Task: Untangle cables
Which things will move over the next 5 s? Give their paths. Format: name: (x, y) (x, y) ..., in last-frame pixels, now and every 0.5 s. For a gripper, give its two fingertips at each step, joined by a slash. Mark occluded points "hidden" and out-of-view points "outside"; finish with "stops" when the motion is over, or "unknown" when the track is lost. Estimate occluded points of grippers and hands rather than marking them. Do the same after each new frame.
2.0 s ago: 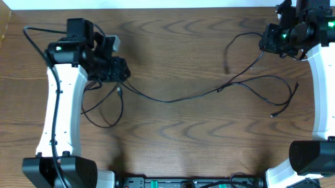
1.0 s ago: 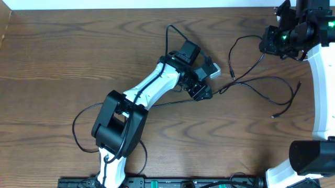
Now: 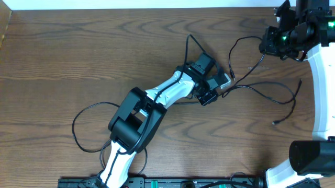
long black cable: (169, 110) (150, 101) (130, 97) (126, 92) (131, 90) (139, 93) (136, 97) (129, 103) stops
short black cable: (253, 74) (242, 61) (226, 53) (222, 61) (221, 77) (217, 95) (216, 99) (216, 99) (217, 99) (219, 99) (220, 99)
robot's left gripper: (216, 98)/(216, 99) (190, 67)/(191, 67) (149, 21)/(150, 22) outside outside (104, 6)/(106, 6) (82, 42)/(83, 41) (82, 70)/(83, 70) (86, 75)/(87, 74) stops
robot's right gripper: (260, 47)/(260, 47) (267, 47)/(267, 47) (274, 52)/(274, 52) (276, 79)/(276, 79) (281, 108)/(281, 108) (271, 79)/(280, 83) (212, 59)/(224, 58) (164, 74)/(176, 71) (162, 81)/(170, 79) (171, 89)/(179, 88) (210, 85)/(219, 84)

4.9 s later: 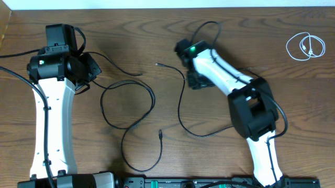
short black cable: (220, 99) (220, 99) (220, 99) (219, 96) (205, 87) (196, 84) (195, 84) (193, 84) (192, 83) (191, 81) (196, 83)
robot's right gripper: (202, 86)/(212, 85) (214, 82)/(225, 81) (222, 68)/(232, 71) (224, 72)/(224, 72) (181, 53)/(181, 53) (156, 60)/(156, 60) (158, 78)/(168, 79) (157, 70)/(167, 70) (157, 71)/(165, 72) (157, 72)/(164, 72) (183, 80)/(187, 79)

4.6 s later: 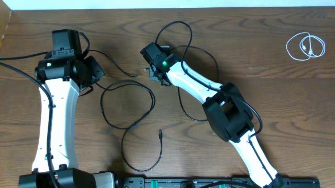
short black cable: (191, 81) (197, 84) (203, 86) (209, 89) (218, 91) (226, 93) (234, 94) (242, 94) (250, 94) stops
robot's right gripper: (159, 73)/(165, 73) (189, 83)/(193, 82) (186, 85)/(198, 80) (189, 83)/(198, 79) (195, 81)/(195, 81) (210, 76)/(210, 76) (302, 31)/(302, 31) outside (301, 23)/(316, 26) (200, 57)/(210, 49) (173, 78)/(176, 66)

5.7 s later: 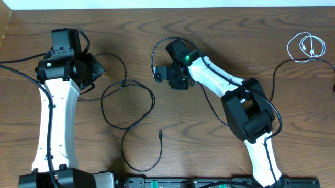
long black cable: (126, 106) (126, 106) (126, 106) (126, 106) (126, 106) (126, 106) (126, 106) (126, 106) (126, 106) (126, 106) (137, 101)
short black cable: (251, 94) (256, 95) (261, 67) (289, 50) (292, 57) (289, 66) stops
robot's left gripper: (91, 74)/(94, 72) (91, 74)/(94, 72) (90, 73)/(94, 70) (91, 72)/(95, 69) (91, 72)/(95, 69) (89, 74)/(98, 67) (85, 77)/(102, 64) (75, 77)/(95, 66) (73, 79)/(98, 66) stops
robot's right gripper: (172, 84)/(172, 82) (174, 80)/(174, 80) (243, 8)/(243, 8) outside outside (303, 27)/(329, 34) (231, 40)/(254, 34) (161, 65)/(178, 61) (144, 84)/(158, 77) (144, 94)/(150, 89) (159, 93)/(159, 93)

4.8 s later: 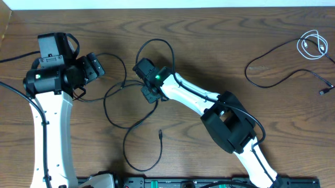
long black cable: (128, 106) (150, 94) (160, 91) (164, 91) (164, 91) (164, 91) (164, 91) (165, 87) (166, 67) (167, 65) (169, 67)
robot's left gripper: (73, 79)/(98, 66) (73, 79)/(98, 66) (79, 78)/(103, 65) (128, 76)/(149, 70) (141, 72)/(160, 74) (143, 73)/(157, 77) (151, 78)/(156, 80) (157, 80)/(158, 80) (162, 43)/(163, 43) stops
robot's right gripper: (154, 93)/(154, 93) (185, 78)/(185, 78) (195, 56)/(195, 56) (205, 51)/(205, 51) (213, 50)/(216, 50) (212, 59)/(214, 58) (212, 59)/(214, 59) (212, 58)/(213, 58) (199, 45)/(205, 43) (202, 43)/(210, 42) (183, 56)/(196, 56)

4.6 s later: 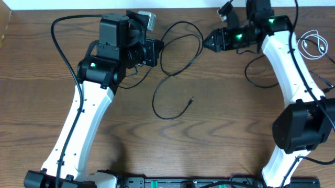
long black cable: (167, 65) (169, 67) (170, 70) (217, 92) (304, 131) (331, 86) (331, 71) (321, 78) (313, 75) (310, 78) (310, 78)
robot's left gripper: (162, 43)/(163, 43) (162, 43)/(163, 43) (162, 44)/(163, 44) (152, 44)/(174, 47) (151, 44)/(174, 47) (151, 44)/(174, 47) (151, 43)/(174, 46) stops
robot's right gripper: (202, 45)/(212, 43) (181, 54)/(195, 54) (184, 59)/(184, 59) (250, 17)/(250, 17) outside outside outside outside outside (305, 23)/(328, 32) (281, 22)/(313, 19)

